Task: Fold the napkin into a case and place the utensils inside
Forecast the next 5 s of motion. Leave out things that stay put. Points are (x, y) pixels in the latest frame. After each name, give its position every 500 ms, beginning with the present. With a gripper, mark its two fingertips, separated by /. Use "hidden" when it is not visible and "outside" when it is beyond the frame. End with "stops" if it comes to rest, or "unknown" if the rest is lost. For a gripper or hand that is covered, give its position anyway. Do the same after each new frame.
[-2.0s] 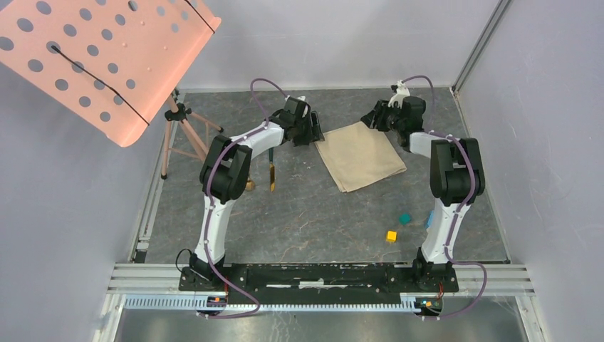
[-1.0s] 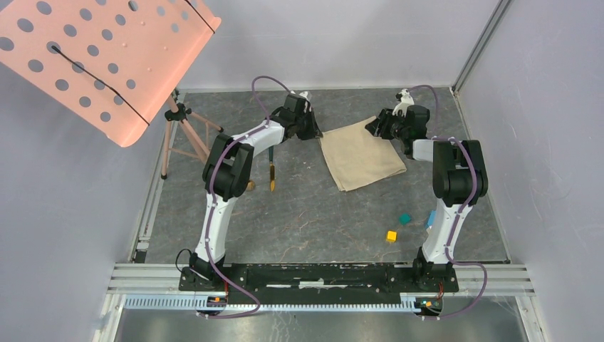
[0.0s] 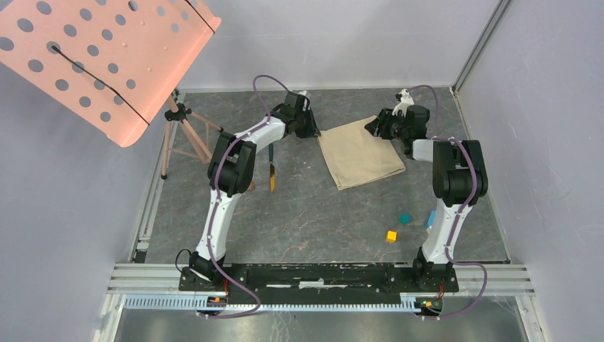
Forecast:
beige cloth napkin: (361, 153) (361, 153) (362, 154) (371, 161) (380, 162) stops
robot's left gripper: (319, 135)/(320, 134) (312, 121)/(323, 119) (304, 128)/(317, 127) (305, 127)/(318, 126) (329, 151)/(336, 150) (347, 170)/(351, 169) (342, 174)/(349, 173) (350, 176)/(352, 176) (349, 179)/(352, 179) (345, 183)/(346, 183) (345, 183)/(345, 183)
robot's right gripper: (367, 126)/(375, 127) (349, 136)/(360, 136) (337, 166)/(342, 165) (371, 181)/(381, 181) (355, 126)/(365, 127) (358, 132)/(366, 134) (356, 136)/(362, 137) (353, 136)/(356, 136) (351, 135)/(353, 136) (351, 135)/(353, 136) (349, 123)/(352, 124)

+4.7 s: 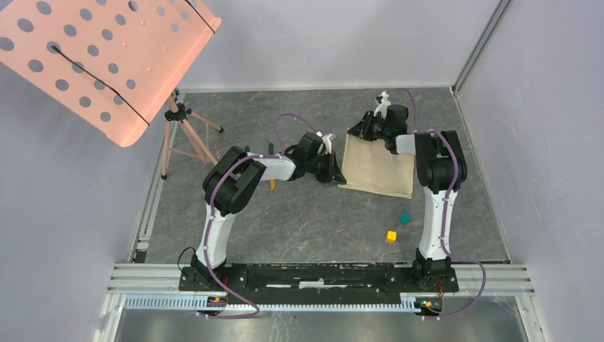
robot's left gripper: (345, 183)/(345, 183) (346, 182)/(346, 182) (344, 185)/(347, 185) (361, 157)/(365, 157) (350, 142)/(353, 141) (348, 142)/(350, 142) (343, 143)/(350, 139) (346, 152)/(354, 149) (351, 184)/(353, 183) (343, 191)/(344, 190) (363, 179)/(366, 179)
robot's right gripper: (350, 131)/(353, 132) (349, 121)/(355, 122) (383, 133)/(391, 137) (385, 137)/(390, 141) (387, 134)/(391, 138) (403, 136)/(408, 140) (410, 141)/(419, 145) (378, 181)/(388, 182) (387, 187)/(394, 189) (397, 187)/(405, 189) (398, 186)/(406, 187)

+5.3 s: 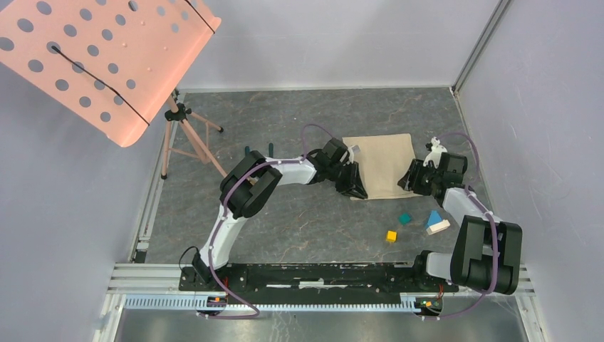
robot's left gripper: (364, 196)/(366, 196) (340, 200)/(340, 199) (329, 197)/(336, 196) (318, 177)/(327, 180) (313, 180)/(324, 185) (312, 181)/(323, 185) (312, 182)/(323, 187) (312, 182)/(323, 187) (313, 187)/(325, 192) (324, 193)/(333, 192) (336, 183)/(342, 182)
robot's right gripper: (399, 182)/(409, 184) (393, 186)/(403, 187) (395, 183)/(413, 185) (404, 188)/(411, 190) (404, 190)/(412, 193) (406, 190)/(411, 192) (405, 189)/(410, 191) (407, 188)/(407, 188) (394, 178)/(394, 178) (368, 157)/(368, 157) (363, 140)/(363, 140)

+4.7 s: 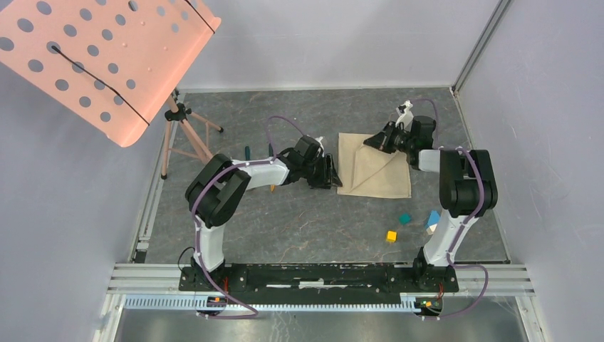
robot's left gripper: (331, 187)/(341, 185) (336, 184)/(340, 184) (338, 189)/(341, 189) (338, 190)/(338, 190) (338, 190)/(338, 190) (340, 190)/(340, 190) (337, 192)/(340, 191) (335, 168)/(345, 167) (359, 142)/(365, 142) (353, 138)/(357, 137) (349, 139)/(350, 139)
robot's right gripper: (366, 142)/(366, 142) (356, 144)/(356, 144) (352, 142)/(352, 142) (352, 138)/(352, 138) (350, 136)/(350, 136) (348, 135)/(348, 135) (345, 135)/(346, 135) (367, 114)/(376, 114) (384, 128)/(388, 130) (385, 132)/(387, 133) (387, 134)/(389, 135)

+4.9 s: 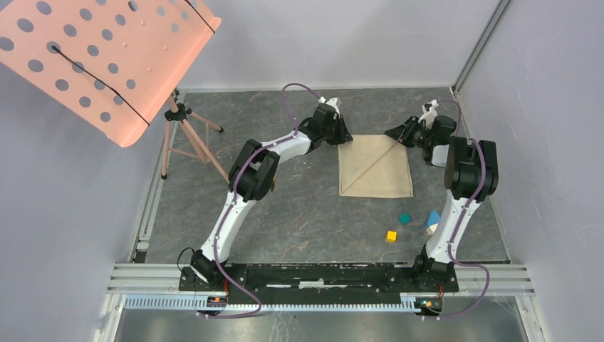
robot's left gripper: (350, 139)/(351, 139) (347, 138)/(347, 138) (345, 140)/(345, 140) (345, 141)/(345, 141) (345, 141)/(345, 141) (345, 140)/(346, 140) (339, 117)/(349, 116) (326, 135)/(335, 133) (316, 142)/(324, 139) (318, 139)/(326, 137) (316, 146)/(327, 141)
robot's right gripper: (387, 132)/(389, 134) (391, 134)/(395, 136) (400, 134)/(404, 136) (388, 130)/(391, 132) (391, 127)/(394, 130) (400, 129)/(404, 132) (361, 151)/(370, 151) (350, 184)/(359, 179) (346, 184)/(354, 180) (346, 189)/(354, 184) (350, 183)/(350, 183)

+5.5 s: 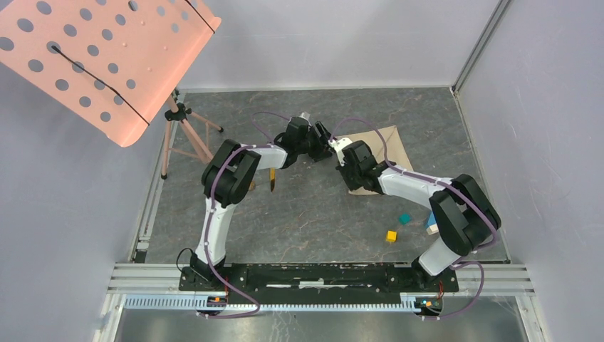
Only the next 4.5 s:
beige cloth napkin: (375, 162) (375, 161) (364, 164) (332, 165) (285, 169) (315, 187) (319, 186) (321, 186) (330, 188) (335, 190)
robot's left gripper: (332, 153)/(342, 144) (337, 153)/(344, 146) (339, 149)/(340, 148) (307, 142)/(307, 142) (309, 132)/(309, 132) (339, 149)/(345, 150) (316, 136)/(336, 138) (295, 181)/(313, 182) (288, 170)/(305, 169) (288, 166)/(301, 162)
robot's right gripper: (350, 180)/(350, 180) (349, 175)/(349, 175) (348, 176)/(348, 176) (315, 183)/(315, 183) (318, 182)/(318, 182) (353, 198)/(353, 198) (355, 204)/(366, 202) (356, 208)/(361, 206) (372, 204)/(372, 204) (361, 173)/(372, 172)

